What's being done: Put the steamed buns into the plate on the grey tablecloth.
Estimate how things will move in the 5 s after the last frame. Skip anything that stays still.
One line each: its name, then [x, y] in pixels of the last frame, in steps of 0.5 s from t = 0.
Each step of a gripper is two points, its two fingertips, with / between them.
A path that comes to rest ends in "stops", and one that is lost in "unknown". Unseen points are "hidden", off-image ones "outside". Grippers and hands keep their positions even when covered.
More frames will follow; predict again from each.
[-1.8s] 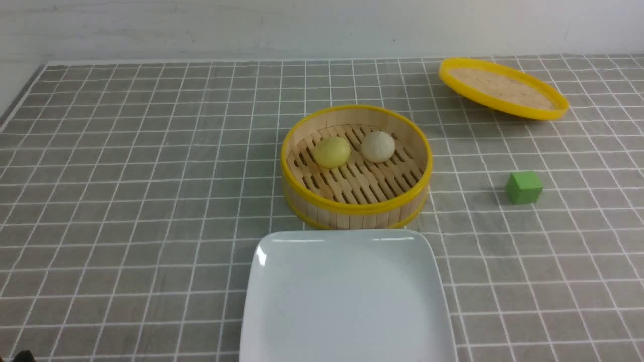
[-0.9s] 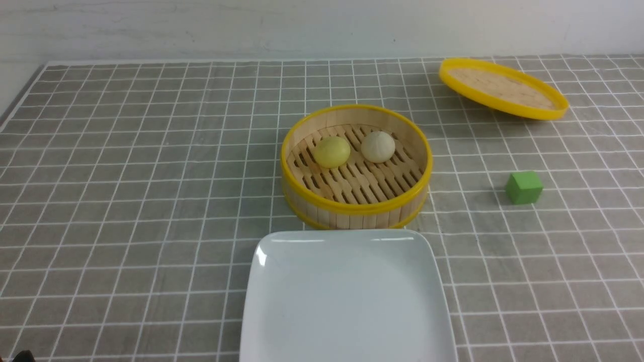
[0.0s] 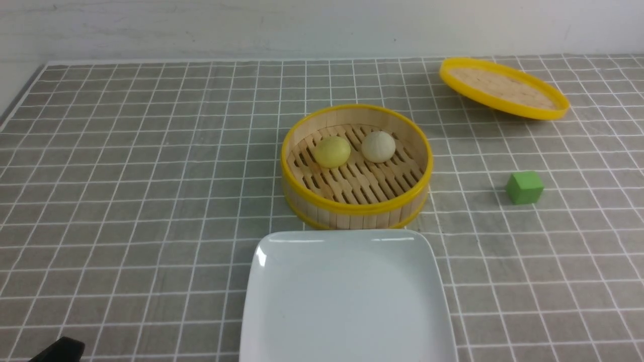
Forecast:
white steamed bun: [377, 147] [377, 147] [377, 147] [377, 147] [382, 146] [418, 234] [399, 323] [409, 329] stops
yellow steamed bun: [332, 152] [332, 152] [332, 152] [332, 152] [332, 152] [332, 152] [332, 152] [332, 152] [332, 152] [332, 152] [312, 120]
robot's left gripper: outside/[72, 348] outside outside [92, 360]/[101, 355] [90, 361]/[103, 355] outside/[104, 354] [86, 335]/[106, 325] [151, 222]/[177, 207] [293, 132]/[317, 128] [323, 132]/[345, 130] [331, 146]/[334, 146]
robot's right gripper: outside outside [464, 169]/[478, 168] [374, 139]/[392, 133] [385, 135]/[387, 135] [412, 215]/[415, 214] [387, 304]/[409, 294] [574, 239]/[574, 239] [628, 319]/[628, 319] [618, 299]/[618, 298] [616, 293]/[616, 292]

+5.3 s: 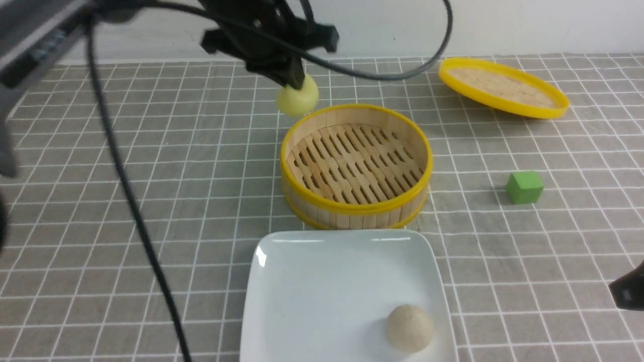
yellow steamed bun: [297, 96] [286, 296] [301, 315] [306, 320] stops
robot's left gripper: [295, 78]/[297, 78] [279, 269]/[282, 270] [302, 303]/[316, 305] [293, 283]/[336, 287] [289, 268]/[334, 273] [289, 266]/[328, 272] [301, 260]/[302, 260] [196, 159]/[196, 159] [13, 206]/[14, 206] [92, 341]/[92, 341] [159, 273]/[161, 273]
robot's right gripper: [616, 293]/[616, 292] [624, 307]/[625, 306] outside outside outside outside outside outside stops

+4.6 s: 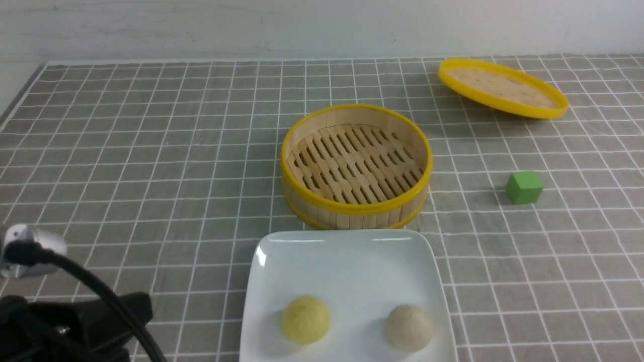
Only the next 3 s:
robot's left gripper: [139, 308]/[140, 308] [158, 271]/[160, 272] [79, 299]/[82, 300] outside outside outside outside

